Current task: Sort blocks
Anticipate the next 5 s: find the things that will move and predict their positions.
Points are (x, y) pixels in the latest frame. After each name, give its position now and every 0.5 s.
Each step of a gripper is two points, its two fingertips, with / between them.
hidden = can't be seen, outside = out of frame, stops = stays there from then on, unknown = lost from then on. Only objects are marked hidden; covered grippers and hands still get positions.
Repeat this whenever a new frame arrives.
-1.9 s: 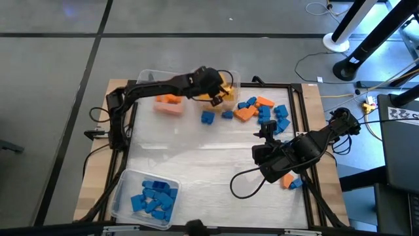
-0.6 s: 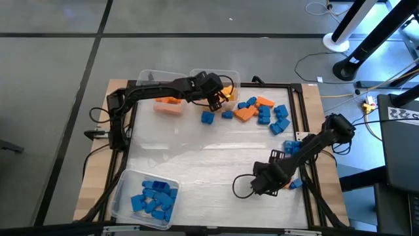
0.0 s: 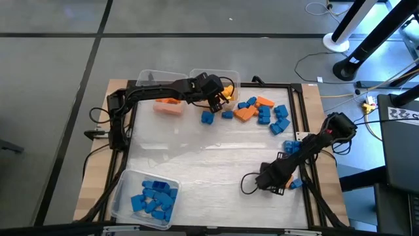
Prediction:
orange sloped block: (287, 180) (287, 180) (289, 183) hidden hidden hidden (207, 122) (188, 91) (176, 86) (174, 91) (173, 94)
robot's left gripper: (215, 88)/(218, 96) (215, 88)/(218, 96) (215, 88)/(218, 96) (215, 85)/(218, 93) (196, 77)/(201, 86) (168, 91)/(173, 99) (166, 119)/(167, 127) (178, 129)/(178, 138) (178, 140)/(178, 149) stops
robot's right gripper: (280, 182)/(283, 170) (282, 183)/(284, 171) (282, 180)/(283, 176) (278, 180)/(279, 176) (265, 177)/(266, 172) (233, 159)/(234, 153) (200, 121)/(201, 115) (183, 88)/(185, 82) (170, 84)/(172, 79) (170, 87)/(174, 77) (180, 90)/(182, 79)

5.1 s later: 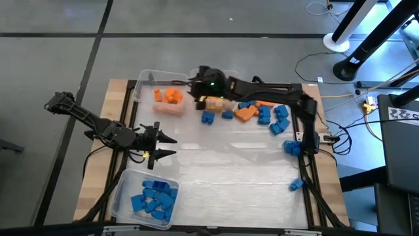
blue block: (275, 127) (275, 127) (275, 127) (275, 127) (275, 127) (276, 127) (276, 127) (257, 134) (232, 143) (207, 153) (183, 173)
robot's left gripper: (177, 143)/(176, 152) (177, 143)/(177, 152) (177, 143)/(177, 152) (177, 143)/(177, 152) (177, 143)/(177, 152) (177, 143)/(177, 152) (177, 143)/(177, 152) (177, 143)/(177, 152) (177, 143)/(177, 152) (175, 137)/(175, 147) (171, 134)/(171, 144)
robot's right gripper: (187, 91)/(188, 80) (244, 107)/(244, 97) (265, 119)/(263, 110) (273, 131)/(272, 123) (270, 127)/(272, 119) (275, 132)/(278, 124) (274, 135)/(277, 129) (272, 135)/(274, 130) (237, 147)/(238, 142) (204, 155)/(204, 148) (173, 188)/(169, 181)

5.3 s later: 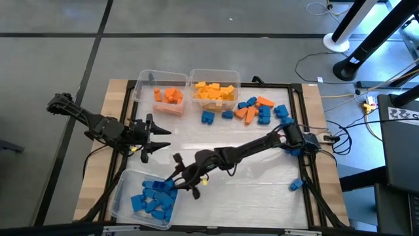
robot's left gripper: (171, 134)/(171, 144) (171, 134)/(171, 144) (172, 134)/(171, 144) (178, 136)/(179, 145) (193, 124)/(195, 132) (210, 120)/(213, 127) (222, 119)/(224, 126) (212, 116)/(215, 123) (209, 115)/(213, 122) (210, 129)/(212, 136) (213, 130)/(215, 138)
robot's right gripper: (168, 190)/(165, 182) (169, 192)/(164, 181) (171, 192)/(165, 179) (191, 169)/(185, 157) (228, 130)/(226, 119) (252, 123)/(250, 112) (258, 125)/(256, 115) (264, 127)/(261, 118) (263, 131)/(261, 121) stops

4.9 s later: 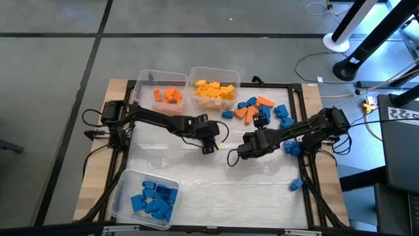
large blue block: hidden hidden (206, 140) (202, 145) (199, 150) (196, 155) stops
robot's left gripper: (214, 132)/(215, 139) (214, 130)/(213, 137) (209, 127)/(208, 134) (205, 134)/(204, 141) (199, 143)/(198, 149) (195, 150)/(195, 152) (194, 153)/(194, 153) stops
robot's right gripper: (263, 132)/(261, 121) (261, 134)/(259, 124) (260, 135)/(258, 124) (260, 135)/(258, 125) (260, 136)/(258, 125) (260, 136)/(258, 125) (256, 137)/(254, 127) (223, 160)/(223, 149) (205, 183)/(203, 172) (198, 174)/(196, 163) (199, 169)/(198, 158)

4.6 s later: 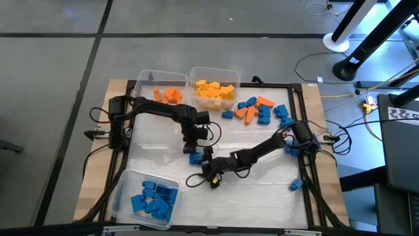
robot's left gripper: (194, 153)/(194, 154) (194, 154)/(194, 157) (194, 154)/(194, 156) (189, 157)/(190, 158) (192, 162)/(192, 164) (184, 163)/(184, 165) (189, 164)/(190, 166) (192, 164)/(194, 166) (190, 163)/(192, 165) (191, 153)/(193, 156) (187, 150)/(188, 153)
robot's right gripper: (199, 172)/(197, 161) (199, 169)/(198, 158) (200, 165)/(199, 154) (201, 165)/(200, 154) (200, 166)/(200, 155) (200, 167)/(200, 156) (200, 167)/(200, 156) (201, 167)/(200, 156) (201, 168)/(200, 158) (201, 163)/(201, 153) (201, 162)/(202, 152)

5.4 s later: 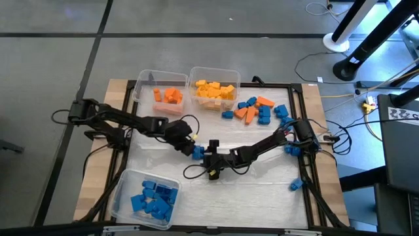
large blue block: (198, 152) (198, 152) (198, 152) (199, 151) (196, 153) (186, 151) (158, 186) stops
robot's left gripper: (193, 152)/(194, 152) (189, 155)/(191, 156) (195, 156)/(199, 157) (198, 156)/(200, 157) (196, 160)/(197, 160) (185, 159)/(185, 159) (154, 191)/(153, 192) (157, 192)/(154, 197) stops
robot's right gripper: (201, 162)/(202, 152) (201, 162)/(202, 152) (200, 162)/(201, 151) (201, 162)/(201, 152) (204, 157)/(205, 146) (218, 148)/(219, 137) (230, 141)/(231, 130) (251, 129)/(256, 120) (256, 123)/(262, 115) stops

